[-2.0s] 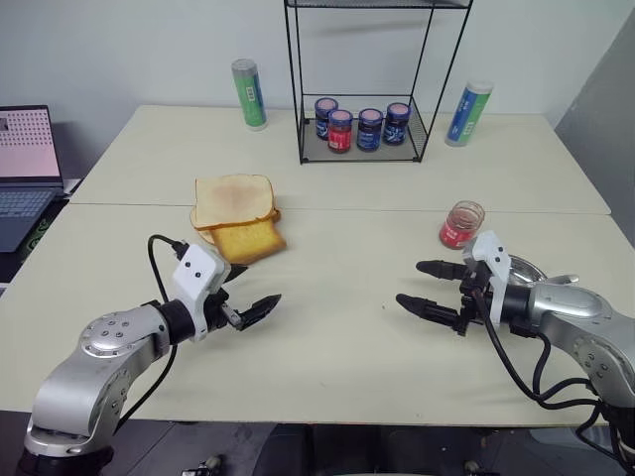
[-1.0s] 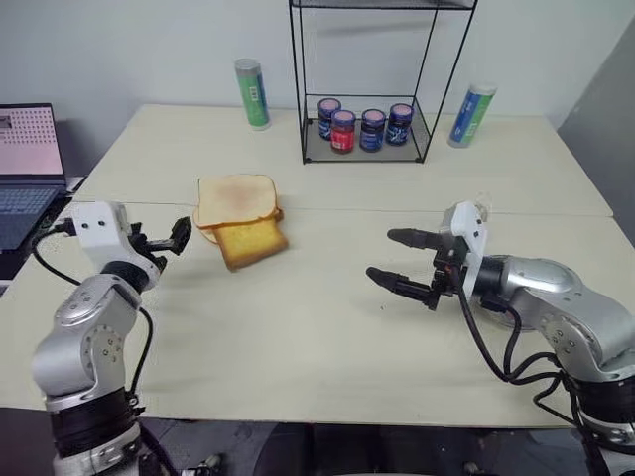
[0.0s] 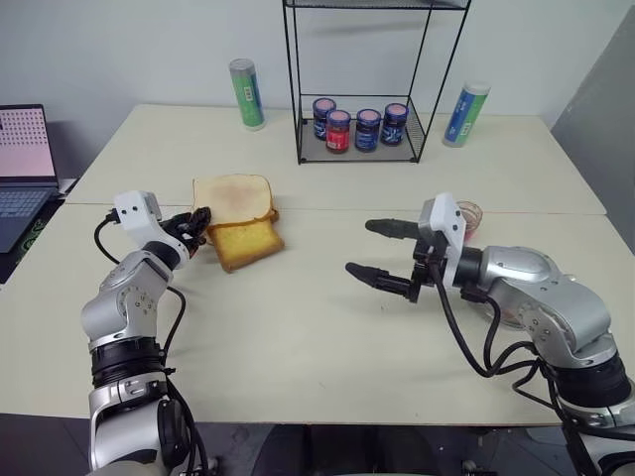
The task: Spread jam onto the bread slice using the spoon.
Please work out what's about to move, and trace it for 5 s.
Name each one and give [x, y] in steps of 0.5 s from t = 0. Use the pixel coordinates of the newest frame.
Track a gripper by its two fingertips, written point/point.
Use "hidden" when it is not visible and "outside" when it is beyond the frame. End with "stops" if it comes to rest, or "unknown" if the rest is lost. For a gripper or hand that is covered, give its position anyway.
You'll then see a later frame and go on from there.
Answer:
white bread slice: [234, 200] [262, 196] [291, 191] [337, 236] [364, 320] [382, 296] [385, 302] stops
left gripper: [208, 208]/[205, 219] [239, 196]/[236, 203] [270, 185]/[267, 186] [313, 216]/[310, 214] [339, 297]/[336, 292] [364, 266]/[361, 258] [364, 277]/[360, 251] [391, 296]/[383, 250] [409, 288]/[399, 240] [410, 282]/[398, 235] [410, 282]/[397, 235]
right gripper: [345, 266]/[365, 224] [362, 257]/[383, 218] [378, 248]/[402, 212] [404, 259]/[427, 222] [405, 306]/[426, 268] [405, 308]/[427, 271] [427, 304]/[448, 274] [532, 284]/[538, 275] [554, 280]/[548, 259] [551, 278]/[544, 253] [547, 270]/[546, 258]

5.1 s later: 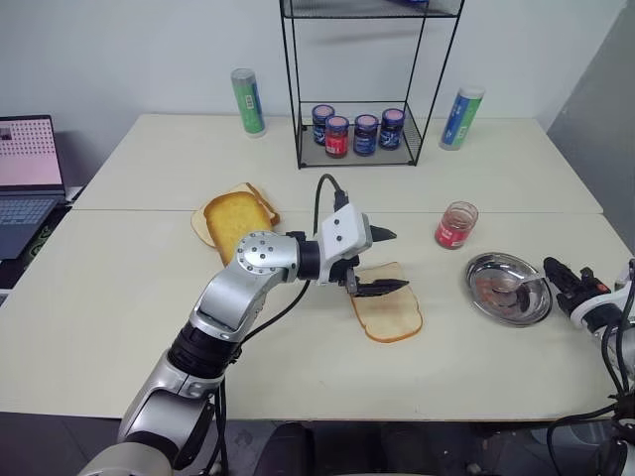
metal spoon: [530, 278] [517, 213] [484, 183] [480, 193] [465, 213] [469, 208] [478, 199] [487, 190] [498, 181] [508, 172] [479, 194]
left gripper: [410, 282]/[397, 235] [405, 273]/[390, 229] [408, 258]/[387, 218] [411, 257]/[389, 217] [414, 253]/[392, 213] [412, 254]/[389, 215] [410, 255]/[387, 217] [408, 255]/[385, 218] [397, 256]/[375, 217] [385, 257]/[366, 217] [359, 286]/[346, 242]
right gripper: [547, 268]/[547, 260] [532, 193]/[532, 183] [490, 160]/[490, 150] [482, 173]/[479, 163] [463, 197]/[459, 188] [472, 193]/[470, 182] [487, 183]/[488, 172] [501, 173]/[503, 162] [518, 166]/[520, 154] [534, 159]/[538, 147] [497, 175]/[500, 164]

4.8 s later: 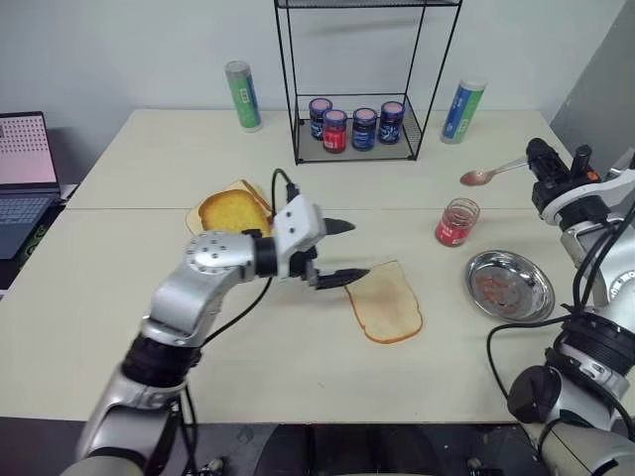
metal spoon: [502, 171] [444, 230] [405, 268] [403, 270] [402, 271] [407, 276] [419, 285] [408, 280] [407, 276] [426, 270] [473, 265]
left gripper: [370, 271]/[356, 227] [343, 309]/[331, 265] [330, 329]/[317, 284] [333, 325]/[319, 281] [337, 321]/[321, 278] [339, 320]/[323, 278] [341, 320]/[326, 277] [343, 321]/[328, 277] [345, 319]/[331, 274] [348, 312]/[335, 266] [375, 299]/[365, 251]
right gripper: [529, 153]/[533, 141] [450, 207]/[450, 198] [398, 243]/[395, 236] [405, 245]/[403, 238] [411, 248]/[410, 241] [419, 256]/[419, 249] [430, 267]/[430, 260] [421, 261]/[421, 255] [419, 258]/[419, 251] [439, 252]/[439, 245] [490, 247]/[491, 239]

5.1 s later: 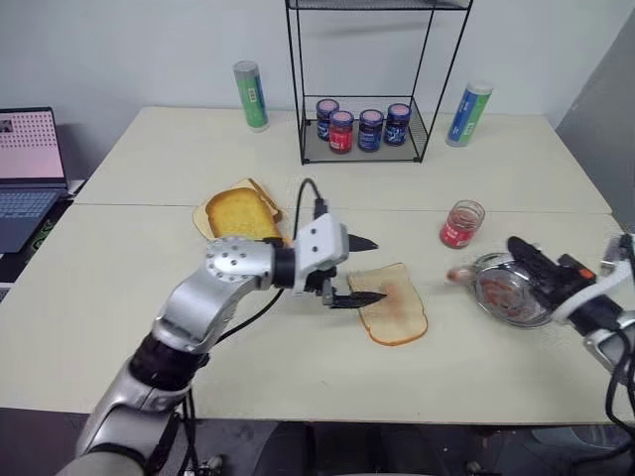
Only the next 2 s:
metal spoon: [490, 264] [542, 274] [541, 274] [537, 279] [535, 282]
left gripper: [387, 296]/[379, 246] [408, 296]/[401, 249] [403, 298]/[394, 252] [390, 298]/[381, 253] [369, 297]/[357, 254]
right gripper: [509, 246]/[511, 238] [559, 263]/[561, 254] [572, 259]/[574, 250] [599, 250]/[600, 240] [632, 232]/[631, 218]

